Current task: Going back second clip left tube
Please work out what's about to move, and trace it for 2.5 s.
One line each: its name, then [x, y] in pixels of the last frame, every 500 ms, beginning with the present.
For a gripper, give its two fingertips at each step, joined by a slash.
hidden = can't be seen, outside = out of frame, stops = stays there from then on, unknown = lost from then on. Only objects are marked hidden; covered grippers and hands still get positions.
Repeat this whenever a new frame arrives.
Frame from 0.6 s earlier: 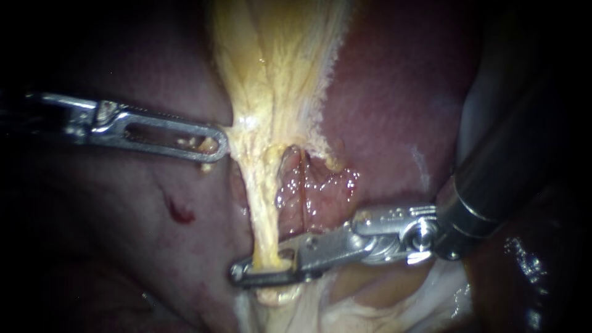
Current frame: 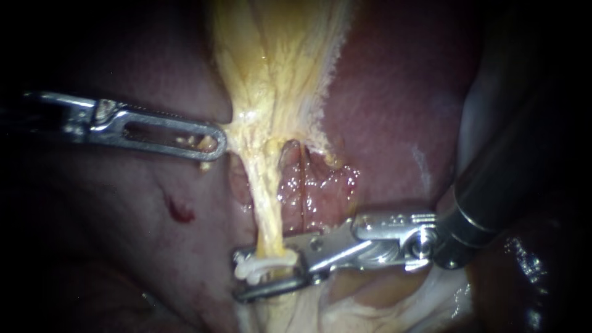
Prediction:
white surgical clip: [265, 263] [263, 242] [261, 234] [260, 233] [267, 233] [272, 233]
pale yellow tube (cystic duct): [266, 211] [267, 206] [267, 203] [265, 203] [275, 203] [283, 203]
left gripper: [225, 145]/[224, 141] [223, 145]/[223, 140] [223, 144]/[222, 140] [222, 144]/[221, 140] [250, 154]/[249, 149] [272, 161]/[271, 156]
right gripper: [235, 253]/[236, 295] [238, 224]/[238, 272] [273, 198]/[272, 250] [327, 174]/[328, 229] [339, 170]/[341, 227] [348, 167]/[352, 226]

